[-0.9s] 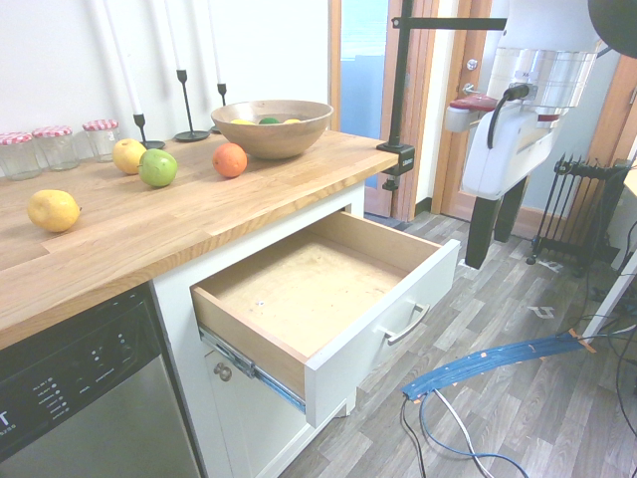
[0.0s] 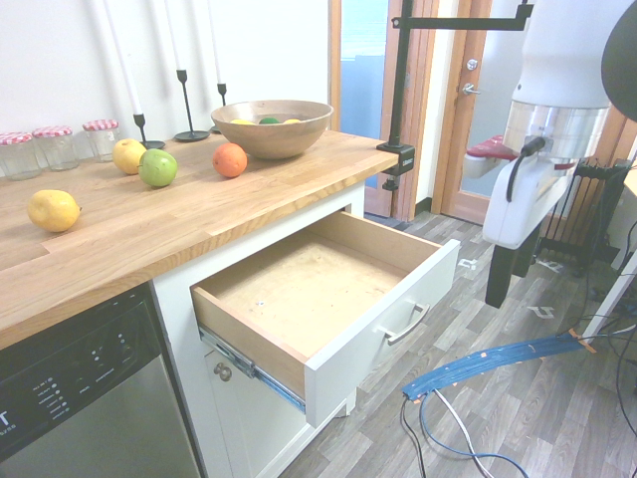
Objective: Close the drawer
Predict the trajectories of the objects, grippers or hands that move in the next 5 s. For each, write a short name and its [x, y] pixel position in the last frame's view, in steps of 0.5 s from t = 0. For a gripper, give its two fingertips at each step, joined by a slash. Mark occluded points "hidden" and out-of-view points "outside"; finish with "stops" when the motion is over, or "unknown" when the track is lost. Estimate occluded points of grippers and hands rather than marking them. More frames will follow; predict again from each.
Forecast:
white wooden drawer: [326, 304] [326, 304] [326, 304] [326, 304] [326, 304] [326, 304] [326, 304] [319, 301] [305, 293] [293, 287] [283, 281]
gripper: [515, 266]/[495, 291] [519, 304]/[498, 330] [504, 334]/[485, 360] [475, 342]/[455, 366] [465, 342]/[446, 367] [448, 340]/[435, 359] [433, 344]/[428, 352] [406, 339]/[406, 339] [376, 324]/[376, 324] [345, 310]/[345, 310] [318, 302]/[318, 302]

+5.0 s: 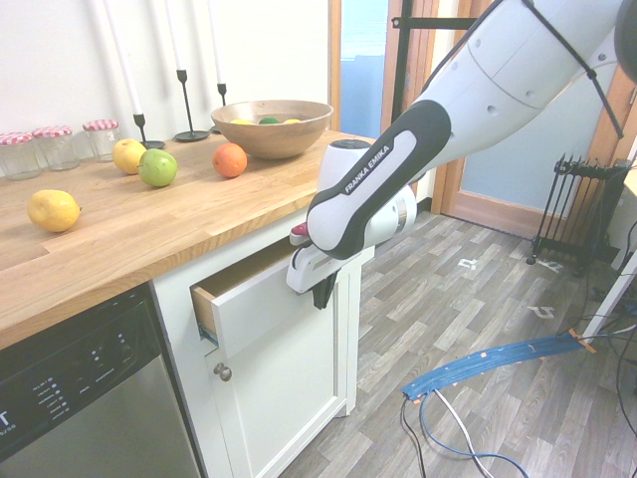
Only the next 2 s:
gripper: [318, 302]/[318, 302] [303, 290]/[303, 290] [297, 289]/[297, 289] [313, 301]/[313, 301] [355, 304]/[355, 304]

